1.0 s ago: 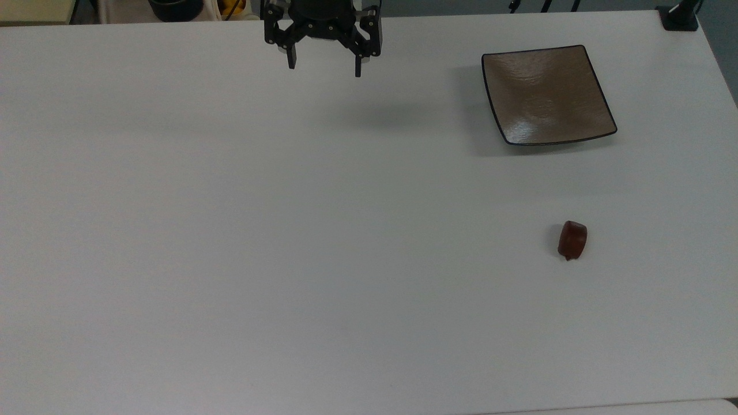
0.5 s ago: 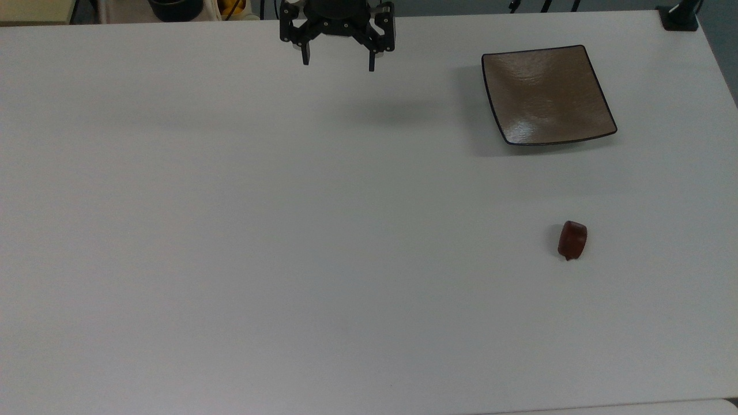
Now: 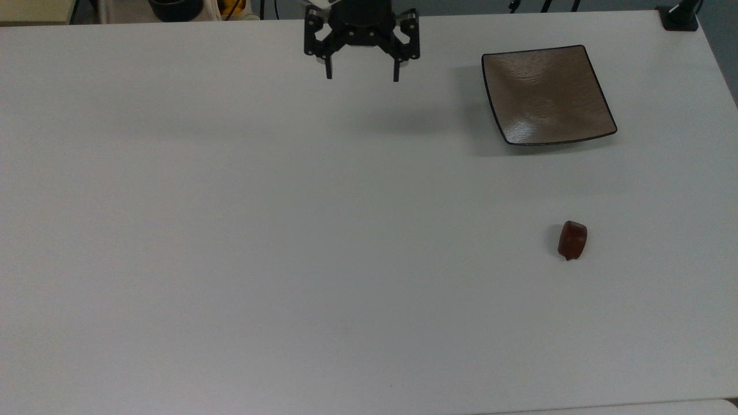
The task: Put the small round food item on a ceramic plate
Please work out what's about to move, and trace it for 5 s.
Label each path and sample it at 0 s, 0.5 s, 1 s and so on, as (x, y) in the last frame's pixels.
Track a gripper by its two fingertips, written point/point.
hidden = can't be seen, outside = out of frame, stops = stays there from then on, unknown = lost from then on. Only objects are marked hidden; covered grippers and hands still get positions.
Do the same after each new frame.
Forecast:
small reddish-brown food item: (572, 240) (572, 240) (572, 240) (572, 240) (572, 240) (572, 240) (572, 240) (572, 242) (568, 239) (564, 202) (564, 130)
gripper: (332, 74)/(392, 77) (424, 105)/(487, 100) (501, 142)/(563, 144) (534, 188)/(594, 192) (539, 212)/(596, 216) (546, 226)/(602, 229) (547, 237)/(599, 240) (565, 245)/(581, 246) (561, 246)/(575, 247) (559, 206)/(575, 206) (559, 132)/(574, 130)

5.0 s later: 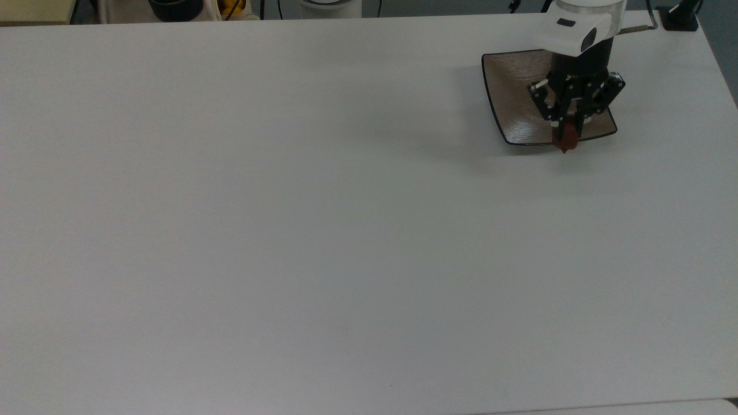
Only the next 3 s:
small reddish-brown food item: (566, 135) (546, 81) (556, 94) (541, 92) stops
gripper: (560, 139)/(576, 137) (538, 83)/(556, 80) (525, 78)/(572, 68) (495, 66)/(540, 54) (410, 19)/(461, 15) (307, 17)/(366, 24) (256, 9)/(318, 17)

